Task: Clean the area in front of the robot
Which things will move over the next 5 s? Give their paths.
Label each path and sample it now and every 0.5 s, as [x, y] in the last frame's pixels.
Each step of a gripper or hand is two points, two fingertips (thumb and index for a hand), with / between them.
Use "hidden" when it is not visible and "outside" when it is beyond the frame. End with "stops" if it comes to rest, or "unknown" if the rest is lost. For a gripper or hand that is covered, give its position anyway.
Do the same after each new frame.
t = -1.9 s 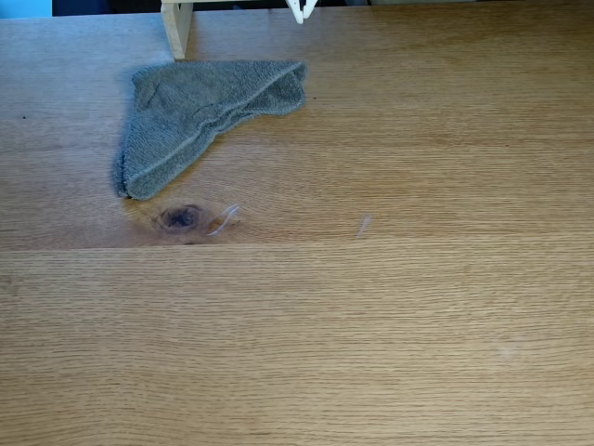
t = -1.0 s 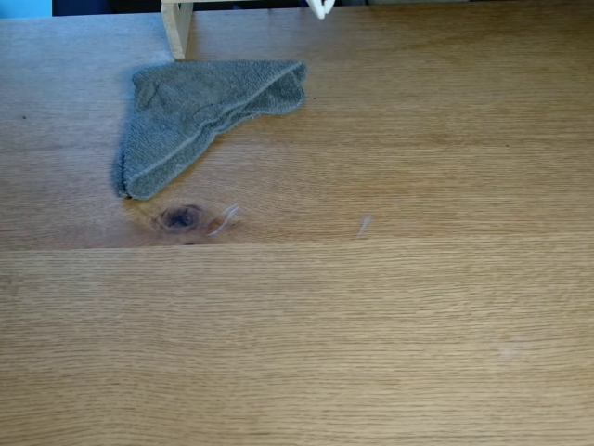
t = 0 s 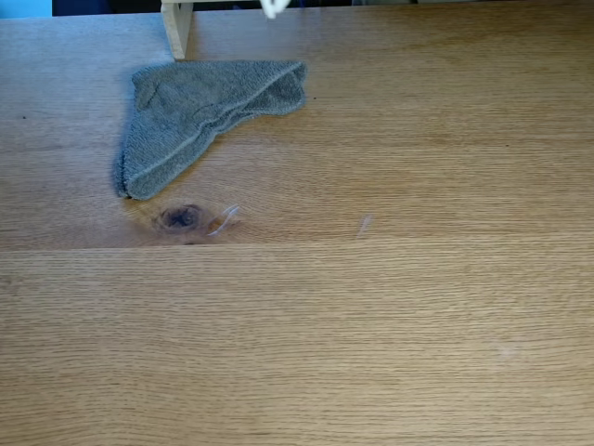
gray cloth: [193, 113] [193, 113] [193, 113] [189, 115] [184, 118] [210, 92] [312, 100] [394, 152] [377, 193] [324, 216] [303, 219]
white robot gripper: [271, 18]/[278, 12] [221, 53]/[254, 55] [170, 87]/[230, 98] [150, 107]/[200, 123] [153, 104]/[172, 113] [165, 69]/[194, 79] [270, 89]/[301, 79] [360, 152]/[388, 129] [342, 191]/[368, 173] [286, 212]/[312, 202] [265, 218]/[291, 211]
human hand: outside outside [526, 45]/[518, 57] [530, 48]/[518, 64] [541, 36]/[531, 53] outside outside outside outside outside outside

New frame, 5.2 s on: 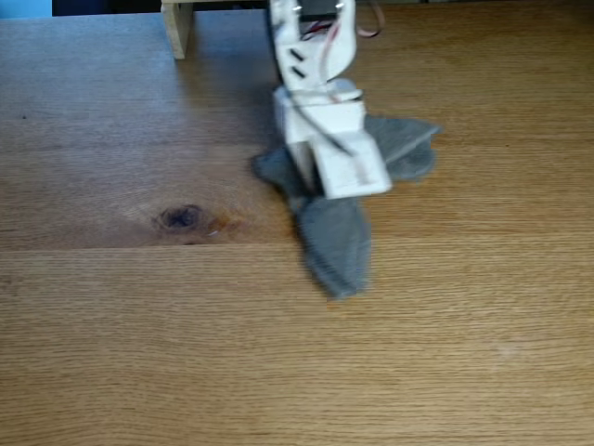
gray cloth: [343, 188] [403, 198] [327, 259] [356, 210] [200, 148] [182, 142] [243, 197] [234, 199] [202, 183] [233, 185] [262, 183]
white robot gripper: [313, 196]/[340, 184] [375, 209]/[396, 185] [291, 259]/[317, 243] [319, 197]/[353, 180] [155, 129]/[187, 135] [143, 126]/[168, 132] [205, 189]/[230, 191] [198, 192]/[222, 194] [170, 174]/[192, 180] [205, 181]/[229, 179] [234, 183]/[260, 177]

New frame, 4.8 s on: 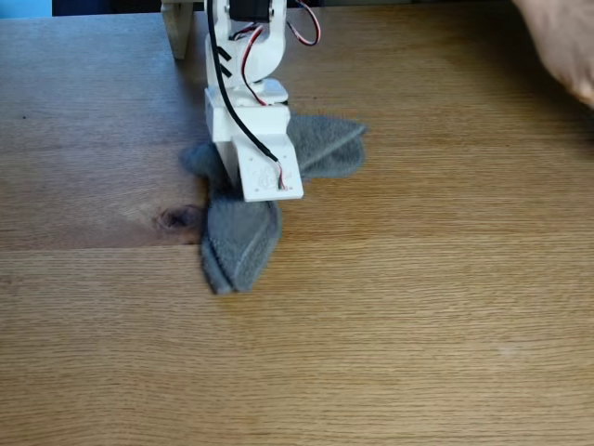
gray cloth: [261, 189] [263, 174] [265, 160] [192, 127] [130, 82] [124, 82] [125, 111] stops
white robot gripper: [235, 189]/[261, 181] [232, 175]/[259, 170] [229, 161]/[257, 159] [152, 118]/[180, 123] [92, 67]/[116, 75] [82, 54]/[120, 64] [79, 63]/[143, 75] [208, 42]/[237, 43] [287, 28]/[297, 23] [291, 26]/[307, 22] [294, 23]/[316, 20]

